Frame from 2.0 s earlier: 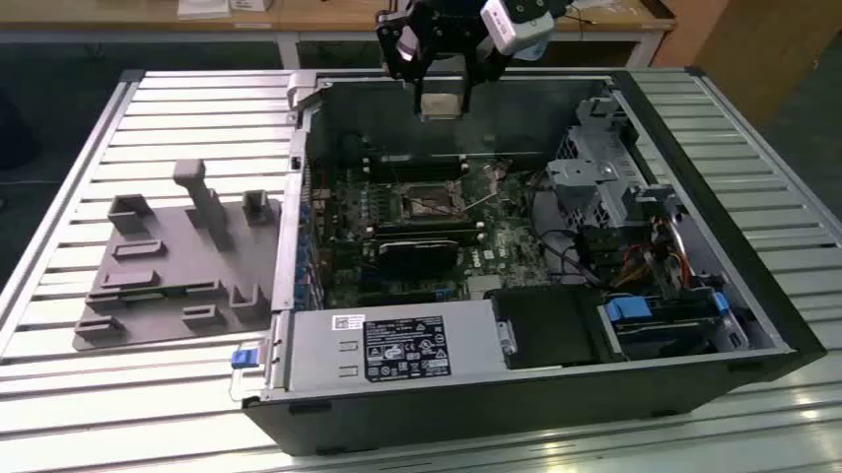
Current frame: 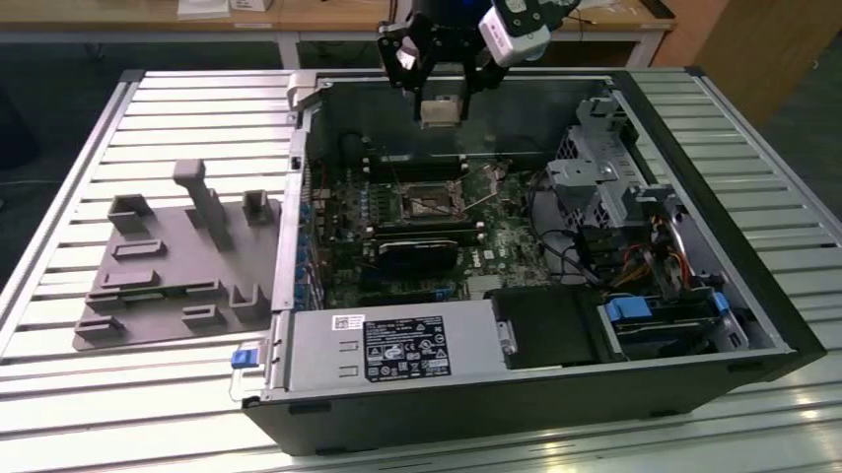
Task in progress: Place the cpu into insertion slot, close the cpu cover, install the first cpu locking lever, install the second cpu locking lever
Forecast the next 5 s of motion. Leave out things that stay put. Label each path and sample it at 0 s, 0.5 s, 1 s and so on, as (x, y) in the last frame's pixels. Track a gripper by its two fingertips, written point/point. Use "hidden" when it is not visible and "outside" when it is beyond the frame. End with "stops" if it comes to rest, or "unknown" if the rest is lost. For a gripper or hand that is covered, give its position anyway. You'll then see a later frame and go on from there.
silver CPU chip: (439, 113) (440, 118) (440, 123) (440, 129) (441, 134) (440, 139) (440, 145) (439, 151) (438, 156) stops
gripper: (458, 123)/(420, 123) (459, 128)/(422, 128) (460, 132)/(423, 133) (459, 137)/(423, 138) (458, 142)/(422, 143) (458, 147)/(422, 148) (457, 153)/(422, 154) (456, 158)/(421, 159) (455, 162)/(421, 163) stops

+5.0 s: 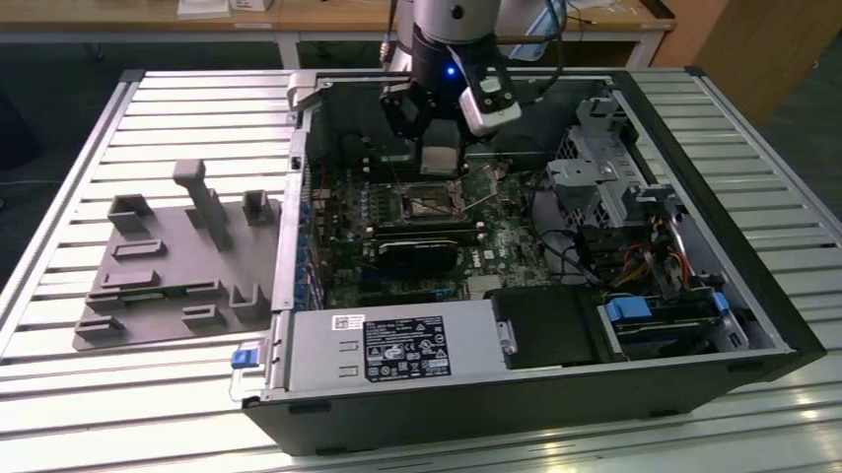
gripper: (457, 168)/(422, 166) (457, 171)/(423, 166) (458, 173)/(424, 166) (458, 176)/(426, 167) (459, 178)/(427, 167) (459, 180)/(429, 167) (459, 182)/(430, 168) (459, 184)/(432, 168) (459, 187)/(433, 169) stops

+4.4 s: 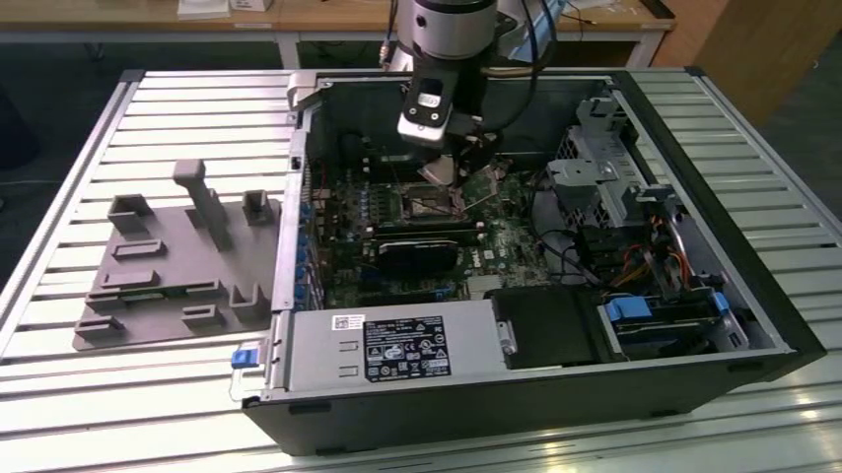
gripper: (458, 188)/(435, 169) (458, 191)/(437, 170) (457, 193)/(438, 171) (456, 195)/(440, 173) (454, 198)/(441, 174) (452, 198)/(440, 175) (450, 200)/(440, 176) (448, 202)/(441, 178) stops

